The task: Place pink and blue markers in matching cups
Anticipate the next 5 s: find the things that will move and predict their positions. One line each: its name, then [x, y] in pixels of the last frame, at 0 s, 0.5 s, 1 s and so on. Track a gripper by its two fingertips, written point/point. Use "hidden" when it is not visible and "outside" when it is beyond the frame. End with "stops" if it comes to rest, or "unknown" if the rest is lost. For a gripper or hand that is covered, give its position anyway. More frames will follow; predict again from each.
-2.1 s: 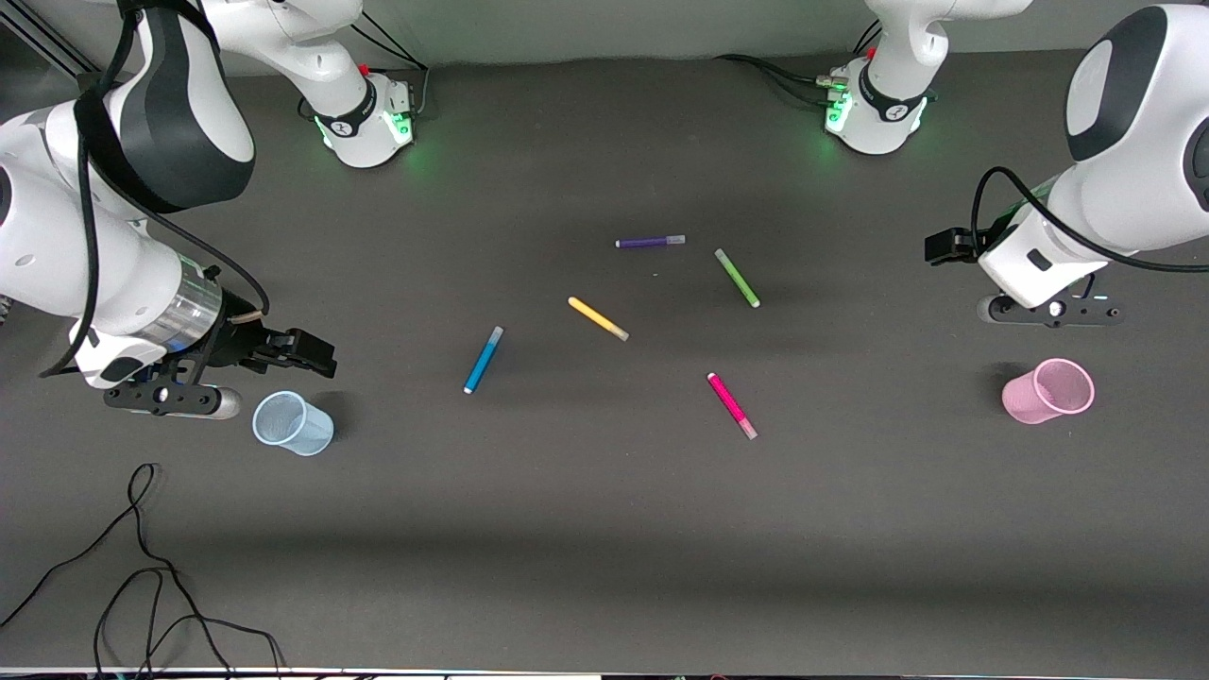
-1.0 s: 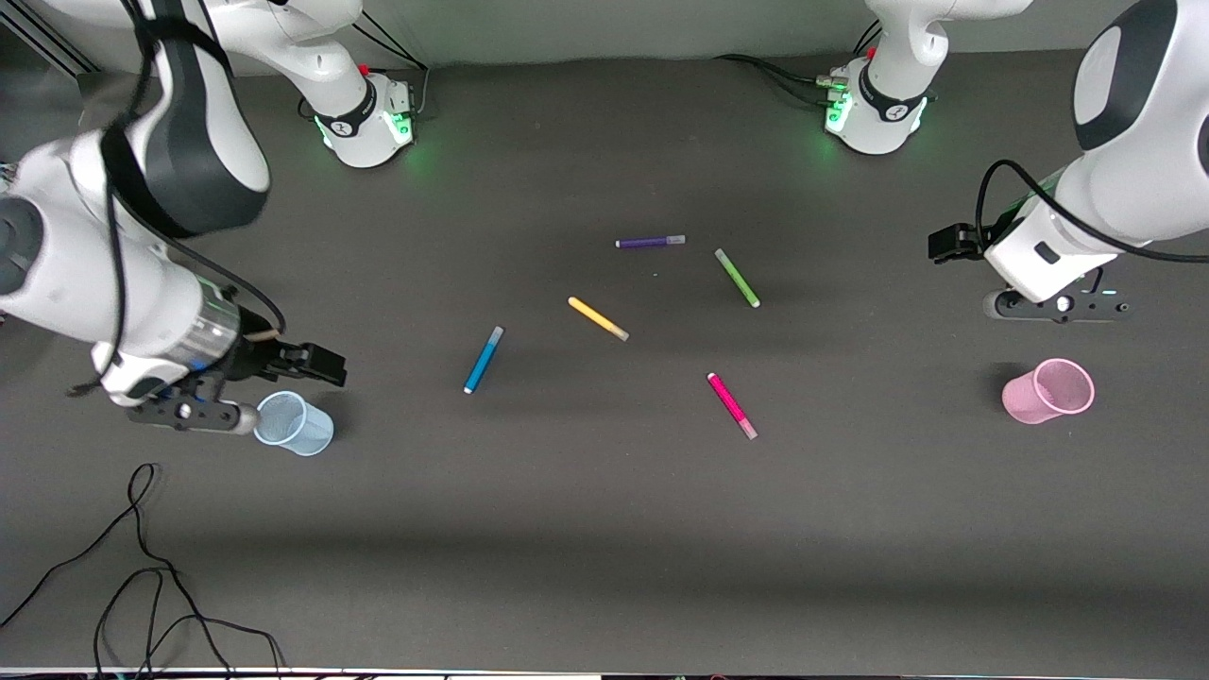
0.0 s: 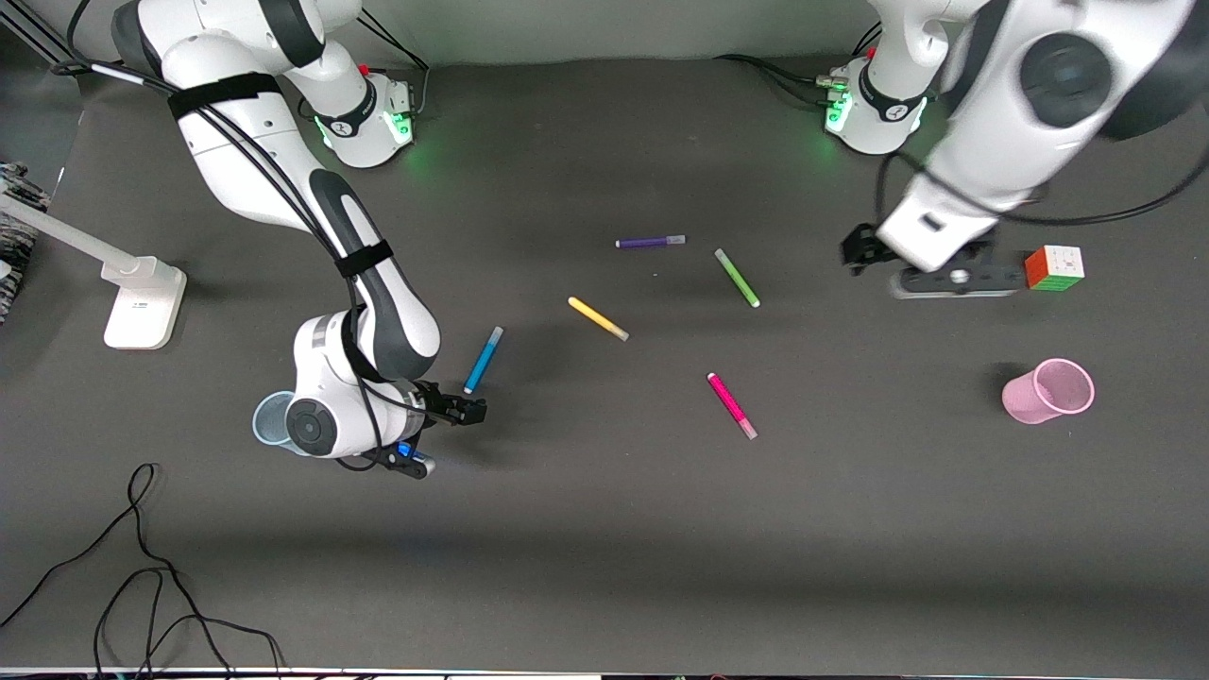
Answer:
blue marker: [484, 361] [484, 361] [469, 366] [427, 382] [305, 415] [241, 450] [266, 439] [275, 430] stops
pink marker: [731, 404] [731, 404] [731, 404] [731, 404] [731, 404] [731, 404] [733, 402] hidden [1010, 297] [1063, 312] [1072, 341]
robot's left gripper: [859, 269]/[927, 267] [738, 320]/[790, 302] [697, 372]/[738, 347] [691, 390]/[723, 367] [704, 386]/[716, 377] [708, 385]/[715, 379] [733, 372]/[741, 366] [848, 296]/[859, 292] [1029, 247]/[1041, 246] [1063, 262]/[1075, 262] [1085, 298]/[1096, 300]
robot's right gripper: [437, 387]/[481, 403] [462, 374]/[494, 387] [474, 379]/[481, 382] [407, 403]/[416, 406] [268, 438]/[279, 441] [225, 462]/[236, 463] [250, 448]/[260, 448] [221, 441]/[258, 445] [188, 399]/[251, 405] [170, 322]/[239, 325] [130, 265]/[202, 266]

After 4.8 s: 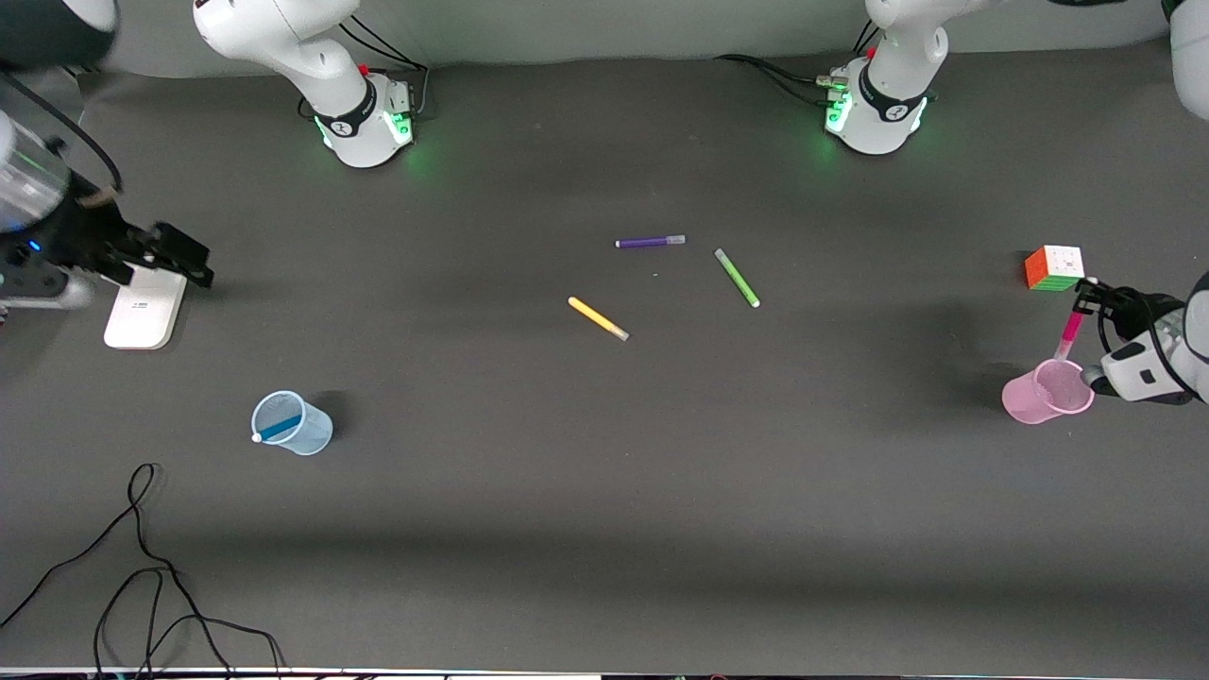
pink marker: [1071, 331] [1073, 352] [1071, 372] [1056, 380] stops
robot's left gripper: [1080, 283]/[1092, 284] [1086, 308]/[1097, 310] [1080, 337]/[1091, 339] [1064, 341]/[1101, 350] [1065, 343]/[1128, 355] [1034, 310]/[1109, 315] [989, 252]/[1067, 250] [1018, 243]/[1100, 238] [1036, 245]/[1118, 239] [1059, 255]/[1142, 246] [1054, 254]/[1136, 245]
robot's right gripper: [138, 282]/[210, 284] [135, 274]/[206, 275] [166, 285]/[236, 285] [177, 287]/[248, 285] [187, 293]/[258, 290] stops

